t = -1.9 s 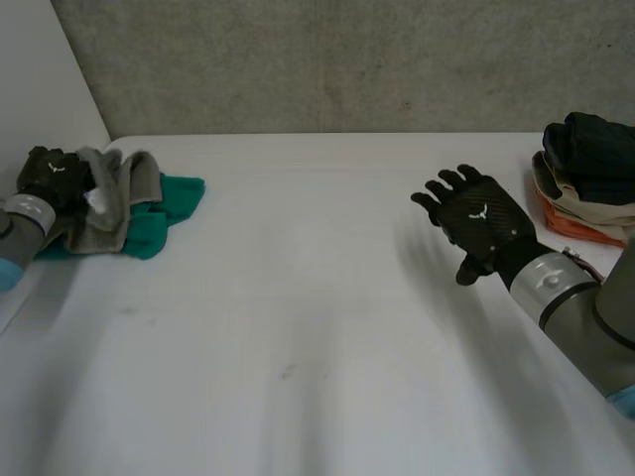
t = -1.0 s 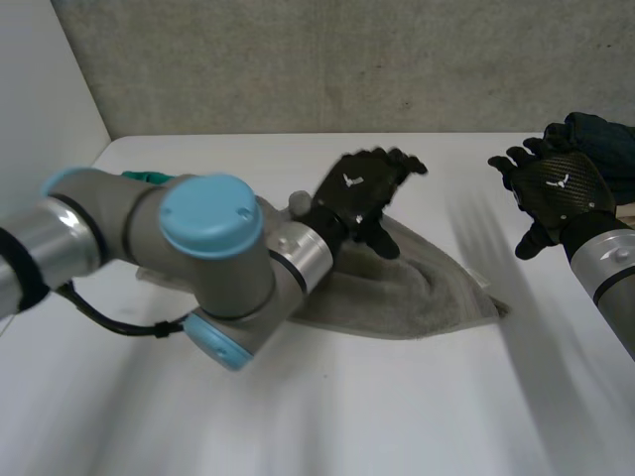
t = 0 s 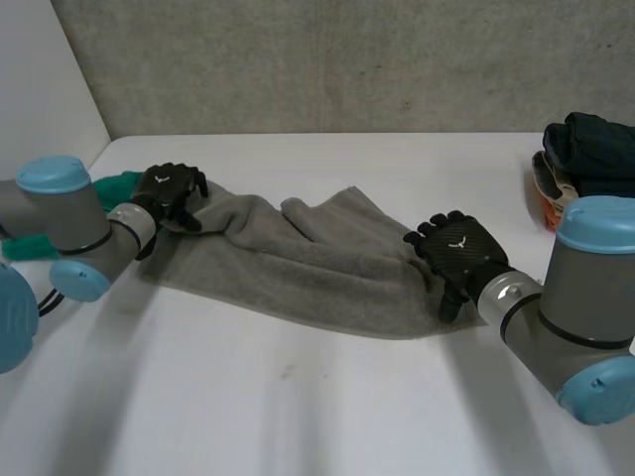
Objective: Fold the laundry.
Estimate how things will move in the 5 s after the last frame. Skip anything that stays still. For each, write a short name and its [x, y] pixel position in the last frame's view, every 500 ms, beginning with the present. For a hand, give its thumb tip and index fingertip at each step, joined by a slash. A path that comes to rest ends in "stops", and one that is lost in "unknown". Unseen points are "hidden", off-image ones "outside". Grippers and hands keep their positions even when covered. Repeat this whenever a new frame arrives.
gray towel: [316, 264] [302, 253] [288, 242] [296, 242] [303, 243] [317, 246] [356, 264] [384, 276] [370, 265] [356, 254] [348, 240]
left robot hand: [197, 228]/[205, 194] [199, 184]/[209, 154] [201, 141]/[212, 114] [200, 118]/[213, 84] [198, 95]/[214, 54] [199, 94]/[217, 48] [210, 179]/[225, 141] [217, 246]/[230, 216] [209, 247]/[222, 217] [201, 247]/[213, 219] [181, 227]/[193, 198]
right robot hand: [446, 318]/[405, 238] [410, 297]/[376, 223] [375, 276]/[347, 207] [377, 276]/[341, 207] [379, 276]/[334, 207] [395, 273]/[345, 206] [467, 255]/[425, 207] [522, 242]/[486, 207] [501, 249]/[463, 209] [480, 257]/[440, 210] [493, 242]/[452, 195]

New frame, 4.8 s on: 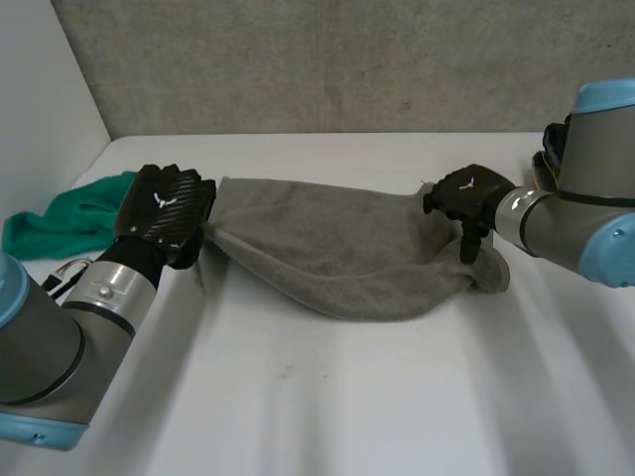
gray towel: [347, 248] [348, 227] [349, 206] [342, 211] [333, 221] [324, 230] [320, 231] [330, 277] [339, 301] [342, 290] [346, 278]
left robot hand: [196, 248]/[208, 220] [157, 196]/[170, 164] [117, 144]/[132, 108] [123, 178]/[136, 146] [141, 233]/[151, 206] [153, 283]/[162, 254] [140, 294]/[149, 267] [107, 351]/[128, 325] [112, 365]/[142, 323] [150, 324]/[180, 266] [187, 284]/[219, 208]
right robot hand: [467, 261]/[427, 210] [531, 214]/[490, 172] [595, 168]/[553, 134] [573, 190]/[538, 157] [530, 229]/[504, 196] [498, 260]/[479, 226] [505, 260]/[487, 228] [550, 316]/[512, 282] [569, 344]/[526, 310] [555, 328]/[522, 299] [540, 313]/[518, 287]

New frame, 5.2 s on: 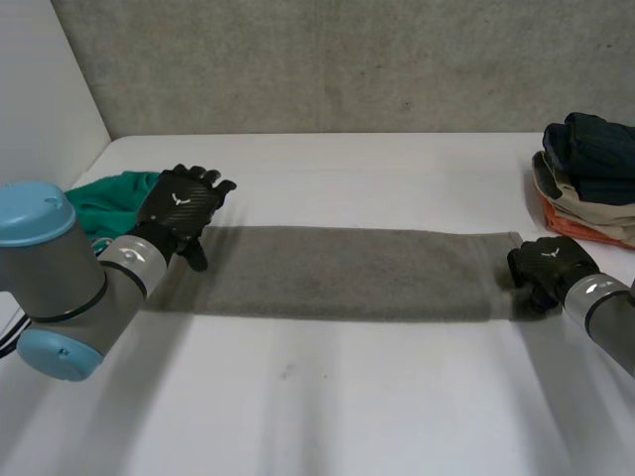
gray towel: [347, 274] [356, 285] [365, 296] [370, 298] [356, 302] [329, 308] [323, 311] [325, 311] [325, 307] [325, 295] [326, 291]
left robot hand: [202, 268]/[234, 185] [192, 267]/[222, 178] [183, 266]/[210, 172] [197, 269]/[228, 173] [221, 259]/[252, 158] [251, 268]/[272, 167] [268, 336]/[276, 248] [310, 255]/[352, 160] [340, 264]/[400, 167] [352, 265]/[419, 166] [348, 262]/[414, 163]
right robot hand: [534, 306]/[517, 283] [407, 317]/[389, 291] [281, 327]/[261, 298] [407, 307]/[385, 273] [416, 311]/[388, 266] [327, 339]/[293, 276] [355, 349]/[323, 272] [373, 340]/[329, 250] [350, 346]/[310, 278] [343, 330]/[312, 278] [358, 336]/[326, 279]

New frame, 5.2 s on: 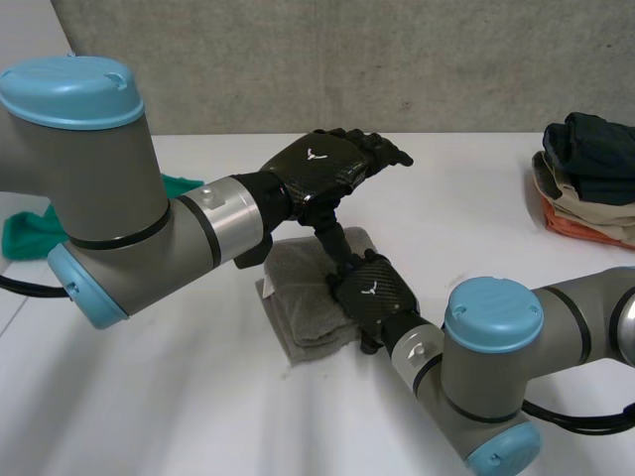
gray towel: [326, 294] [325, 294] [320, 276] [342, 263] [365, 254] [365, 251] [398, 225] [572, 145] [607, 138] hidden [607, 141]
left robot hand: [346, 261]/[411, 163] [343, 261]/[409, 164] [340, 256]/[405, 159] [333, 250]/[397, 152] [327, 246]/[389, 145] [328, 245]/[390, 146] [328, 242]/[389, 142] [334, 230]/[397, 125] [343, 224]/[411, 112] [236, 108]/[245, 22] [88, 207]/[111, 144]
right robot hand: [367, 349]/[330, 284] [361, 337]/[328, 278] [359, 288]/[333, 244] [389, 278]/[361, 230] [419, 280]/[387, 226] [416, 284]/[382, 238] [411, 264]/[381, 226] outside outside [499, 89]/[486, 4] [442, 281]/[395, 198]

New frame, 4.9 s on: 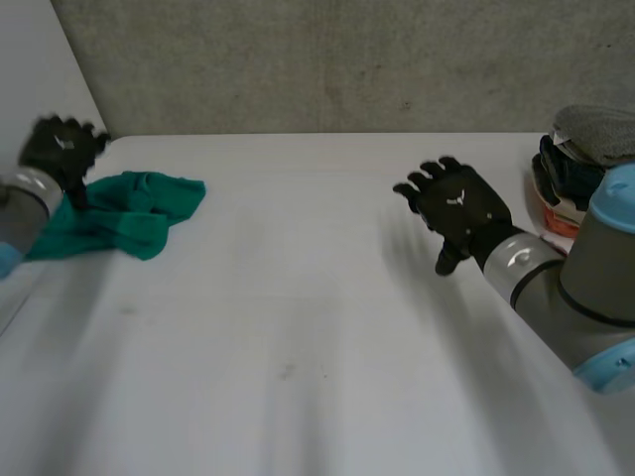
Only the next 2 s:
green towel: [105, 217] [121, 210] [323, 208] [360, 262] [389, 305]
left robot hand: [81, 207]/[107, 137] [117, 208]/[128, 173] [325, 188]/[344, 134] [334, 286]/[363, 218] [340, 365]/[377, 285]
right robot hand: [440, 272]/[394, 187] [447, 320]/[400, 238] [483, 291]/[446, 204] [512, 308]/[465, 223] [535, 321]/[479, 238]

